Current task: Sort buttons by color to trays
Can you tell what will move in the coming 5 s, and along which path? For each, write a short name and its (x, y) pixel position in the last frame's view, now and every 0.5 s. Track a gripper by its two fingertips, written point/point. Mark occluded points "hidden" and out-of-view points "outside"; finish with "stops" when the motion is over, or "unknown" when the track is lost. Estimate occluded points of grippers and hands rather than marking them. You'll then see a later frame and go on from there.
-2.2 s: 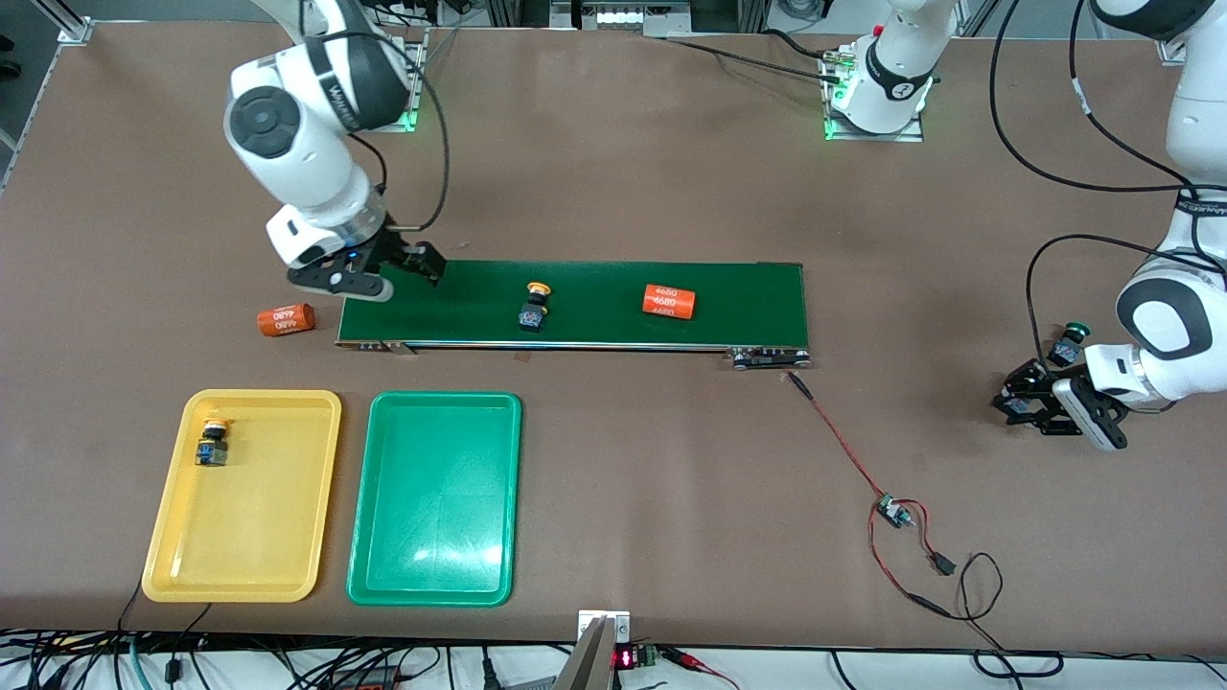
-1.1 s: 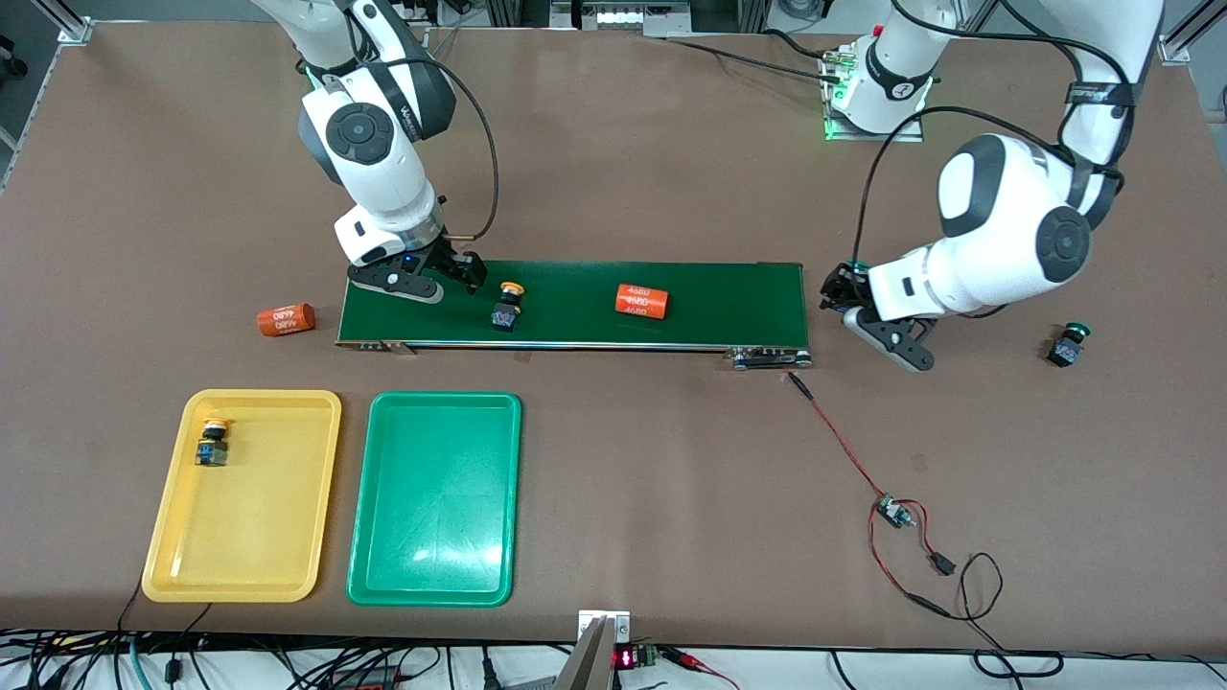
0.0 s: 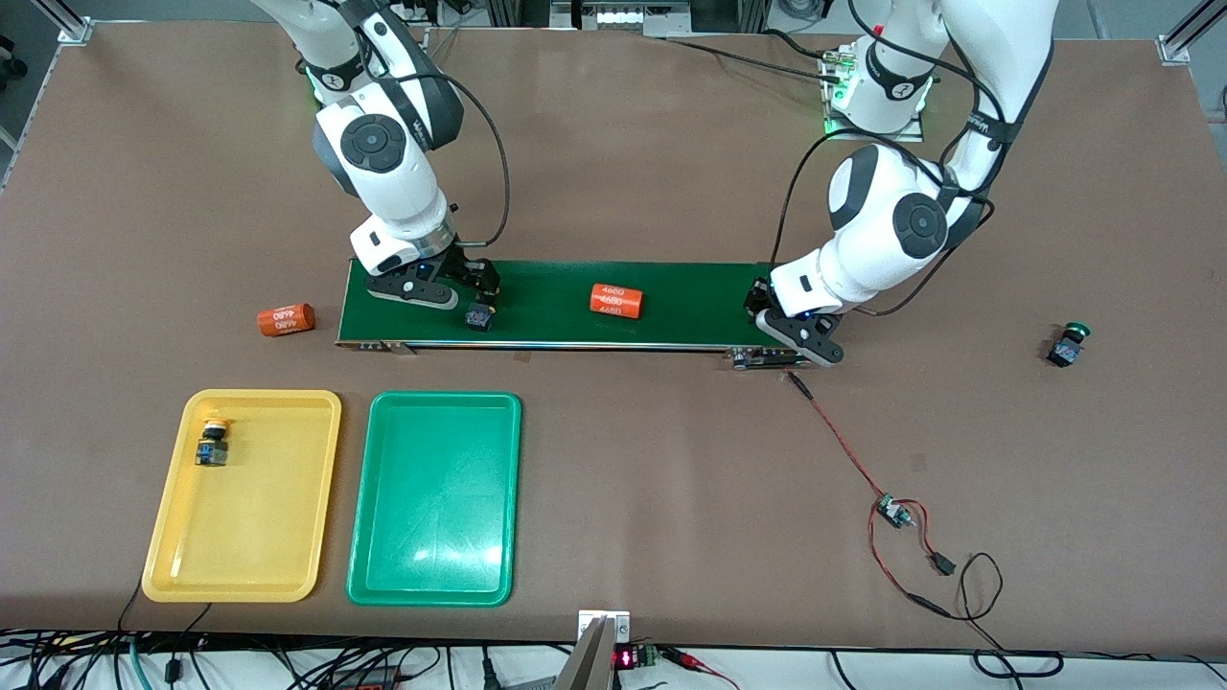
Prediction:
yellow-capped push button: (481, 307) (470, 307) (459, 307) (448, 307) (439, 307) (409, 316) (306, 331) (258, 371) (247, 410) (255, 431) (257, 433)
orange cylinder: (615, 301) (602, 301) (591, 301) (580, 301) (567, 299) (556, 299) (543, 299) (531, 299) (519, 299) (507, 299) (494, 299)
green-capped push button: (761, 305) (759, 314) (759, 314) (759, 314) (754, 303) (754, 301) (746, 303) (734, 301) (723, 301) (710, 301) (698, 301)
robot's left gripper: (750, 321)/(770, 333) (748, 337)/(768, 348) (748, 338)/(768, 349) (748, 336)/(768, 347) (743, 323)/(763, 333) (742, 316)/(767, 329) (743, 310)/(789, 335) (906, 340)/(952, 359) (1025, 320)/(1070, 343) (1058, 304)/(1104, 327) (1051, 307)/(1095, 329)
robot's right gripper: (432, 289)/(483, 298) (427, 298)/(479, 303) (419, 306)/(471, 308) (416, 318)/(463, 319) (419, 327)/(442, 327) (396, 339)/(419, 340) (289, 359)/(316, 357) (245, 395)/(272, 391) (229, 434)/(254, 429) (242, 454)/(266, 449) (237, 455)/(281, 446)

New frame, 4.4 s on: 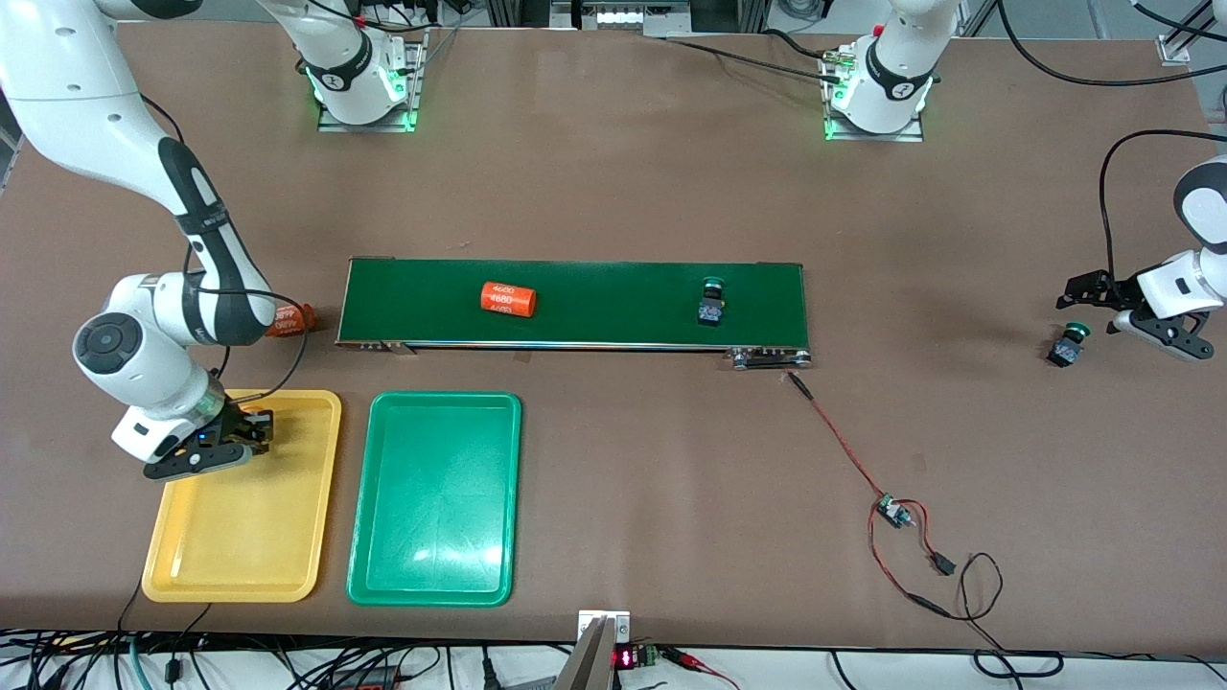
orange cylinder: (508, 299) (496, 299) (484, 299) (472, 299) (460, 299) (449, 299) (438, 299) (426, 299) (414, 298) (402, 297) (391, 297)
green-capped push button: (711, 301) (699, 301) (687, 301) (675, 301) (663, 301) (652, 301) (641, 301) (628, 301) (617, 301) (606, 301) (594, 301)
green-capped push button: (1068, 345) (1068, 345) (1068, 345) (1068, 345) (1068, 345) (1068, 345) (1068, 345) (1068, 345) (1073, 334) (1003, 331) (922, 326)
robot's left gripper: (1060, 305)/(1106, 328) (1051, 307)/(1095, 329) (1045, 306)/(1085, 331) (1058, 316)/(1098, 344) (1055, 322)/(1093, 351) (1050, 322)/(1086, 351) (1046, 326)/(1079, 353) (1061, 336)/(1076, 351) (1069, 324)/(1082, 340) (1000, 320)/(1016, 334) (887, 317)/(906, 329)
robot's right gripper: (239, 453)/(263, 448) (240, 455)/(279, 446) (219, 442)/(276, 432) (230, 390)/(290, 385) (240, 348)/(299, 347) (296, 308)/(355, 312) (373, 285)/(429, 294) (410, 281)/(465, 286) (448, 280)/(502, 282) (472, 283)/(526, 287) (488, 284)/(542, 292)

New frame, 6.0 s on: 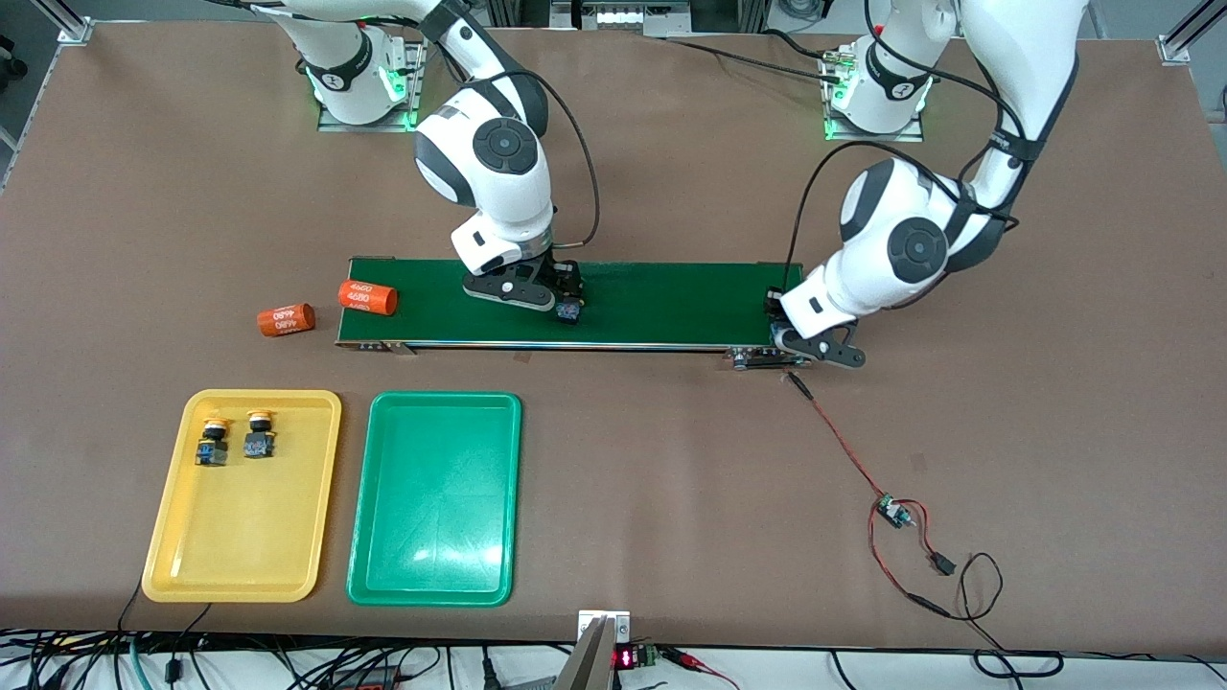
orange cylinder: (368, 297) (355, 297) (335, 298) (317, 291) (325, 269) (333, 255) (339, 249) (339, 249) hidden (339, 249) (339, 249)
green-capped push button: (569, 301) (559, 299) (551, 297) (547, 299) (541, 304) (529, 312) (502, 324) (437, 354) (367, 412) (396, 471) (421, 493)
green-capped push button: (782, 310) (772, 296) (762, 289) (754, 292) (743, 294) (731, 295) (718, 295) (707, 295) (694, 295) (681, 295) (667, 295)
robot's left gripper: (771, 317)/(792, 323) (768, 298)/(789, 304) (755, 291)/(776, 297) (743, 297)/(780, 309) (785, 318)/(840, 330) (930, 316)/(993, 316) (1041, 315)/(1113, 309) (1075, 298)/(1148, 289) (1065, 288)/(1140, 281) (1075, 266)/(1154, 263) (1068, 248)/(1147, 246)
robot's right gripper: (506, 287)/(558, 298) (504, 290)/(556, 301) (506, 294)/(557, 305) (512, 302)/(563, 312) (505, 313)/(549, 322) (512, 319)/(534, 324) (483, 328)/(507, 334) (404, 367)/(432, 370) (347, 438)/(376, 434) (384, 504)/(411, 496) (408, 519)/(433, 511)

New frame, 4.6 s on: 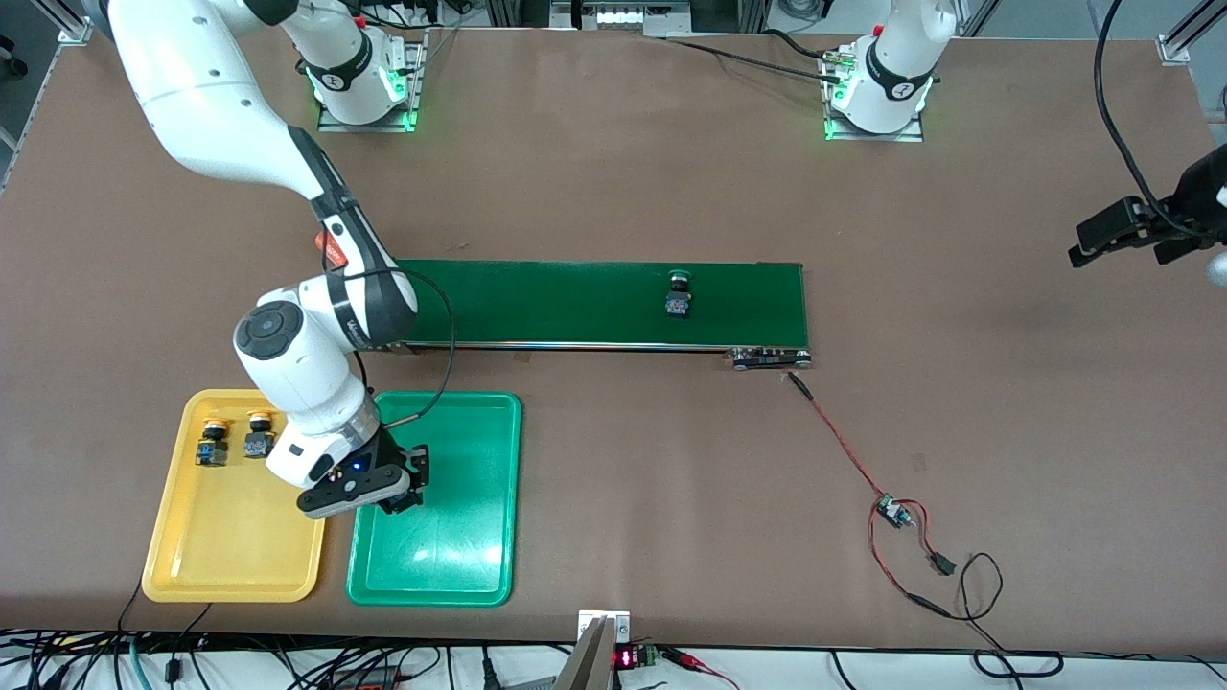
green-capped push button: (401, 481) (425, 495) (435, 501) stops
green-capped push button: (679, 295) (664, 295) (651, 295) (638, 295) (625, 295) (613, 295) (602, 295) (591, 295) (579, 295) (568, 295) (555, 293)
robot's right gripper: (390, 509)/(417, 501) (409, 519)/(435, 510) (401, 516)/(447, 500) (394, 501)/(449, 483) (341, 442)/(403, 427) (281, 372)/(349, 364) (279, 318)/(347, 316) (323, 282)/(386, 285) (370, 266)/(430, 272) (397, 259)/(455, 267) (415, 274)/(470, 280)

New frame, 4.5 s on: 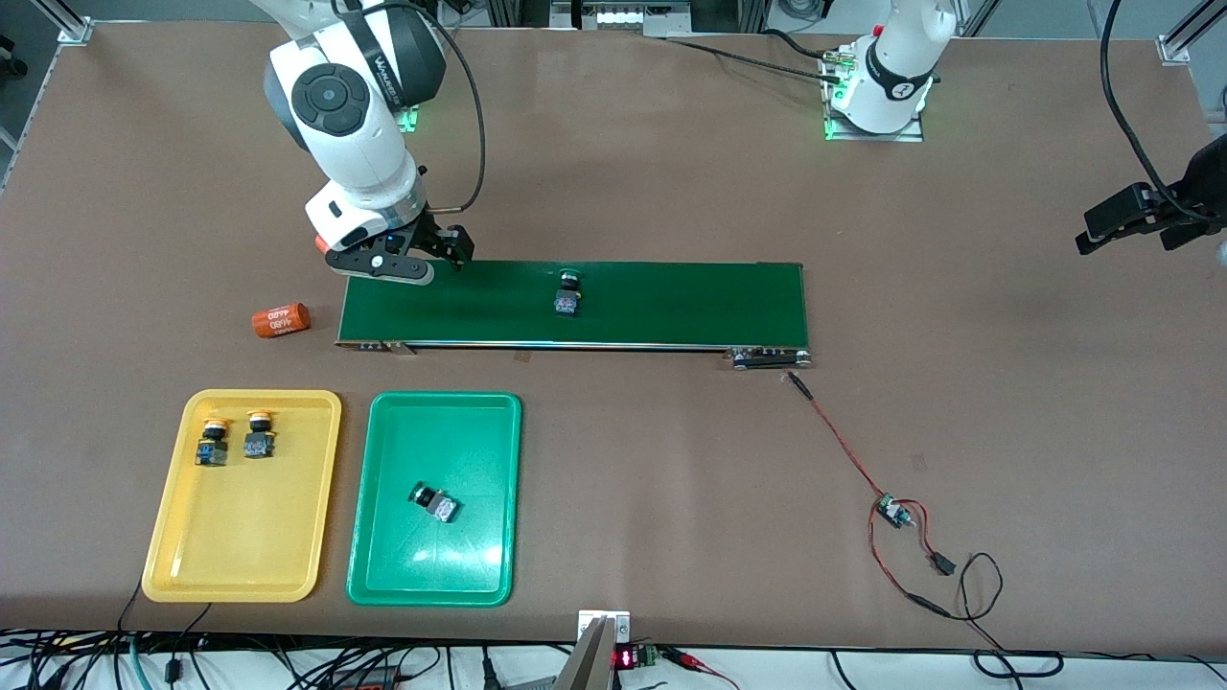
green-capped push button: (567, 295) (555, 293) (544, 293) (533, 293) (521, 293) (510, 293) (499, 293) (488, 293) (479, 293) (466, 298) (429, 322)
robot's left gripper: (1081, 247)/(1159, 243) (1081, 248)/(1159, 244) (1081, 254)/(1159, 250) (1082, 255)/(1160, 251) (1083, 257)/(1161, 253) (1089, 258)/(1167, 254) (1089, 261)/(1166, 256) (1090, 263)/(1167, 258) (1105, 266)/(1181, 259) stops
robot's right gripper: (397, 259)/(455, 267) (415, 274)/(471, 280) (440, 272)/(494, 276) (458, 272)/(510, 274) (461, 273)/(513, 275) (466, 278)/(517, 280) (471, 286)/(521, 288) (452, 299)/(502, 301) (462, 302)/(495, 303) (462, 306)/(484, 307) (407, 332)/(431, 332)

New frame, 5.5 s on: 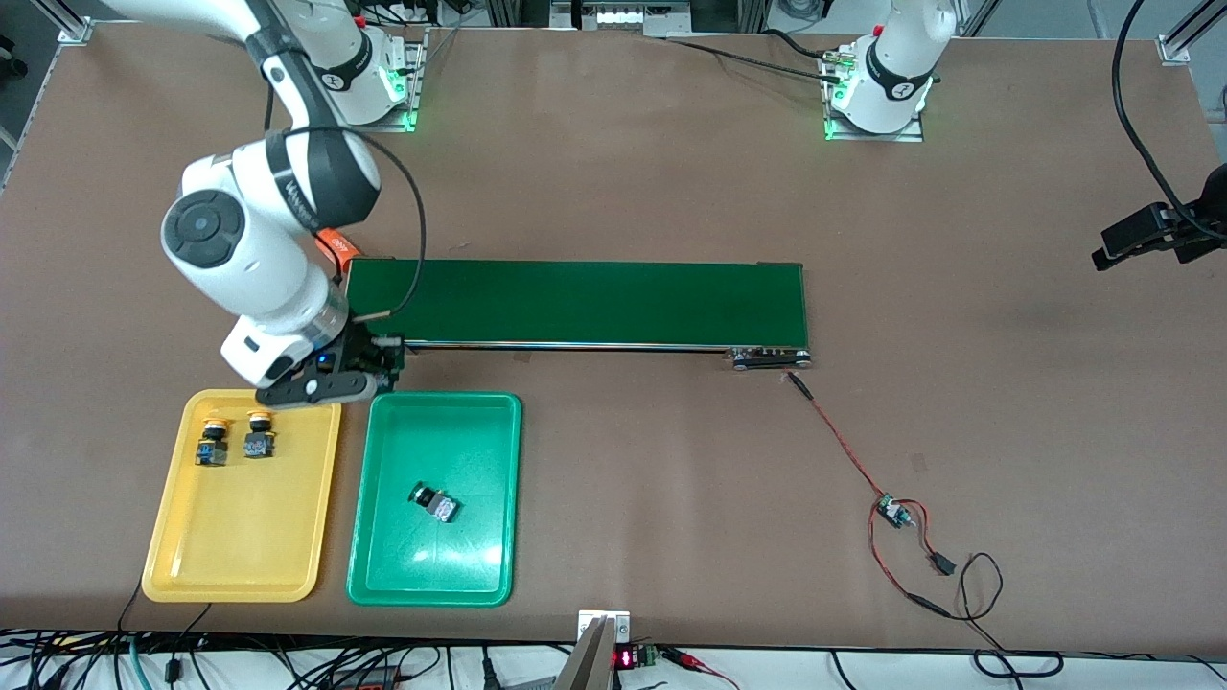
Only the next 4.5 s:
green-capped push button: (380, 360) (406, 429) (463, 447) (470, 455) (473, 464) stops
robot's left gripper: (1097, 263)/(1174, 257) (1097, 262)/(1173, 256) (1097, 263)/(1173, 256) (1097, 263)/(1173, 256) (1097, 263)/(1173, 256) (1091, 262)/(1168, 257) (1070, 258)/(1148, 257) stops
robot's right gripper: (367, 378)/(394, 375) (392, 446)/(417, 440) (458, 459)/(481, 452) (457, 467)/(482, 459) (442, 468)/(493, 452) (421, 457)/(475, 441) (365, 415)/(425, 401) (232, 338)/(302, 334) (103, 266)/(179, 272) (77, 238)/(153, 247)

